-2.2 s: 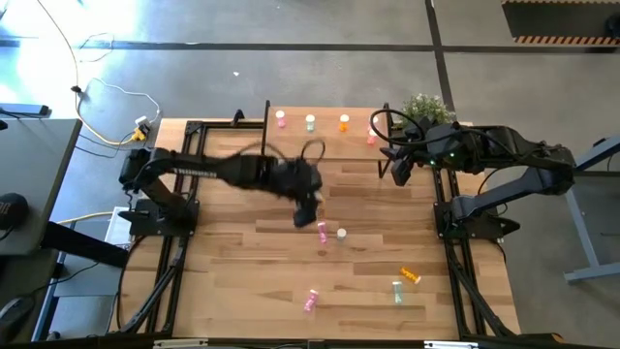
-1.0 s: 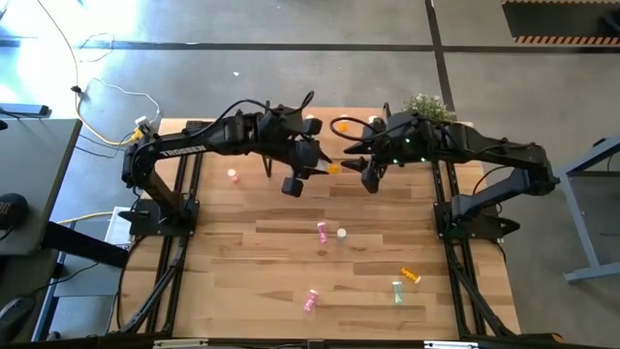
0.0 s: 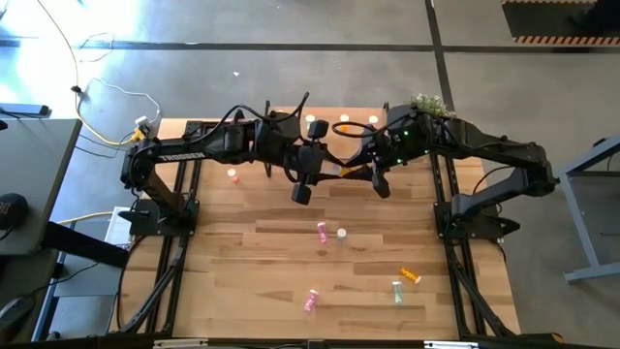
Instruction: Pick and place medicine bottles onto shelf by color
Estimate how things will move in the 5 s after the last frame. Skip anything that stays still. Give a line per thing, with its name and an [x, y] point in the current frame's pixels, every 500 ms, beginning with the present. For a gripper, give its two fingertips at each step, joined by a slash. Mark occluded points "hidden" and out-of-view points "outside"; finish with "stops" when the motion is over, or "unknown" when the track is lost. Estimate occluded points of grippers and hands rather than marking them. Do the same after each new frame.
orange bottle with white cap: [342, 171] [343, 170] [342, 166] [350, 151] [376, 124] [363, 141] [366, 144] [366, 147] [357, 143] [347, 140] [345, 140]
robot's left gripper: [344, 168]/[342, 177] [345, 166]/[343, 176] [345, 153]/[343, 172] [331, 137]/[331, 157] [311, 130]/[311, 150] [309, 136]/[308, 155] [308, 146]/[309, 163] [293, 141]/[294, 159] [287, 129]/[288, 145] [285, 125]/[287, 142] [283, 122]/[285, 138]
robot's right gripper: [343, 176]/[342, 168] [343, 175]/[343, 170] [343, 172]/[343, 167] [350, 156]/[351, 151] [374, 132]/[378, 127] [360, 146]/[364, 142] [363, 160]/[365, 156] [359, 151]/[364, 148] [344, 156]/[349, 154] [342, 144]/[346, 143] [341, 139]/[346, 137]

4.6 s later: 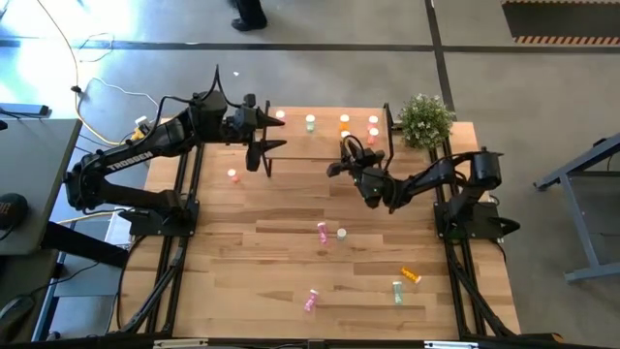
robot's right gripper: [341, 142]/[346, 141] [342, 138]/[347, 137] [340, 139]/[350, 136] [339, 144]/[349, 141] [333, 152]/[342, 149] [332, 147]/[341, 143] [331, 148]/[340, 145] [328, 148]/[338, 144] [331, 147]/[341, 144] [328, 149]/[337, 146] [341, 162]/[348, 156]

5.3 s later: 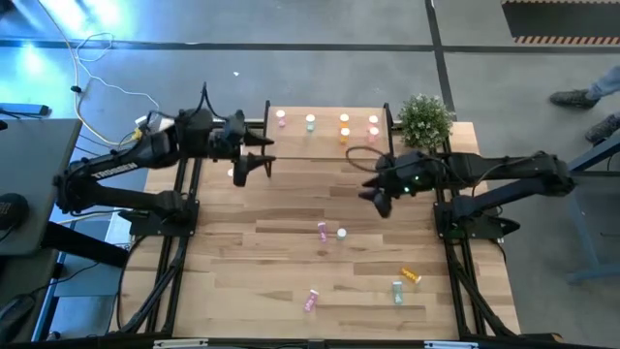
green bottle with white cap: [341, 235] [341, 235] [341, 235] [341, 235] [341, 235] [342, 234] [334, 230] [323, 197] [313, 145] [315, 142] [316, 140]
robot's left gripper: [274, 143]/[276, 158] [275, 169]/[277, 184] [275, 178]/[276, 194] [274, 178]/[276, 193] [274, 178]/[276, 192] [274, 178]/[276, 192] [273, 176]/[276, 190] [268, 154]/[273, 168] [267, 150]/[273, 164] stops
robot's right gripper: [358, 196]/[362, 187] [363, 227]/[364, 216] [353, 230]/[354, 220] [344, 233]/[345, 223] [340, 239]/[341, 228] [338, 239]/[339, 231] [333, 237]/[334, 232] [310, 201]/[312, 196] [307, 146]/[310, 141] [315, 128]/[317, 123] [312, 143]/[314, 138]

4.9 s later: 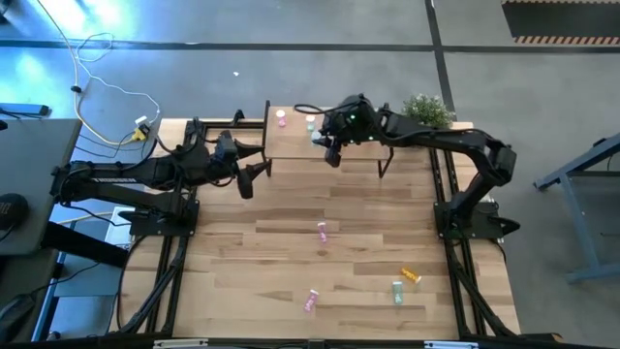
robot's left gripper: [265, 148]/[272, 162] [264, 149]/[271, 162] [264, 149]/[271, 162] [264, 150]/[271, 163] [264, 150]/[271, 163] [264, 151]/[271, 164] [261, 146]/[269, 160] [261, 147]/[269, 160] [244, 154]/[255, 163] [224, 164]/[237, 169] [220, 168]/[234, 171]
robot's right gripper: [313, 141]/[314, 136] [310, 143]/[311, 138] [310, 142]/[311, 137] [310, 143]/[312, 135] [309, 138]/[312, 127] [313, 129]/[318, 118] [323, 133]/[327, 121] [319, 136]/[323, 124] [321, 125]/[326, 113] [321, 115]/[327, 103] [322, 116]/[328, 104]

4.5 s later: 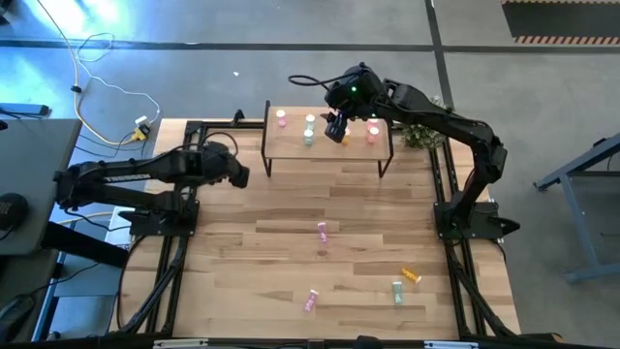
red bottle with white cap: hidden hidden hidden hidden hidden hidden hidden [267, 172] [292, 164] [305, 159] [307, 158]
robot's left gripper: [224, 165]/[237, 169] [220, 168]/[234, 171] [224, 171]/[237, 174] [226, 173]/[239, 176] [228, 172]/[236, 174] [230, 175]/[236, 177] [237, 183]/[242, 186] [265, 167]/[267, 173] [292, 159]/[292, 167] [307, 156]/[308, 164] [308, 153]/[310, 161]
robot's right gripper: [321, 115]/[327, 103] [322, 116]/[328, 104] [322, 116]/[328, 104] [324, 119]/[329, 106] [324, 119]/[330, 106] [324, 119]/[330, 107] [320, 138]/[325, 126] [310, 171]/[312, 159] [304, 168]/[303, 155] [311, 167]/[310, 157] [312, 167]/[310, 158]

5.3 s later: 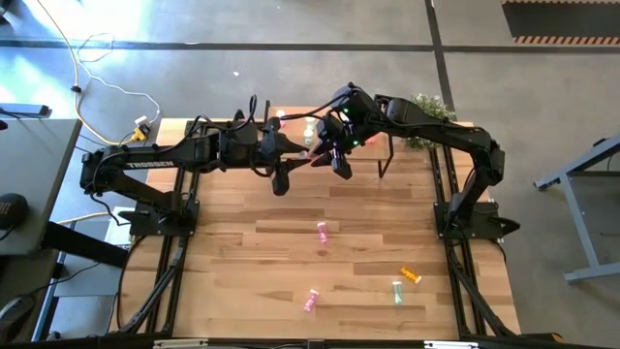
red bottle with white cap: [308, 157] [308, 156] [309, 155] [331, 110] [362, 91] [372, 105] [375, 126] [378, 146] [371, 147] stops
robot's left gripper: [309, 150]/[311, 159] [308, 150]/[310, 159] [307, 144]/[311, 158] [291, 127]/[298, 144] [283, 124]/[290, 141] [283, 124]/[289, 142] [284, 125]/[290, 143] [282, 122]/[288, 140] [279, 114]/[286, 132] [273, 105]/[281, 121] [270, 101]/[279, 117]
robot's right gripper: [312, 166]/[311, 159] [312, 165]/[311, 160] [313, 163]/[313, 158] [330, 127]/[331, 122] [361, 92]/[364, 88] [367, 115]/[370, 113] [373, 137]/[379, 135] [372, 147]/[377, 147] [365, 149]/[371, 149] [367, 146]/[373, 147] [368, 145]/[374, 145]

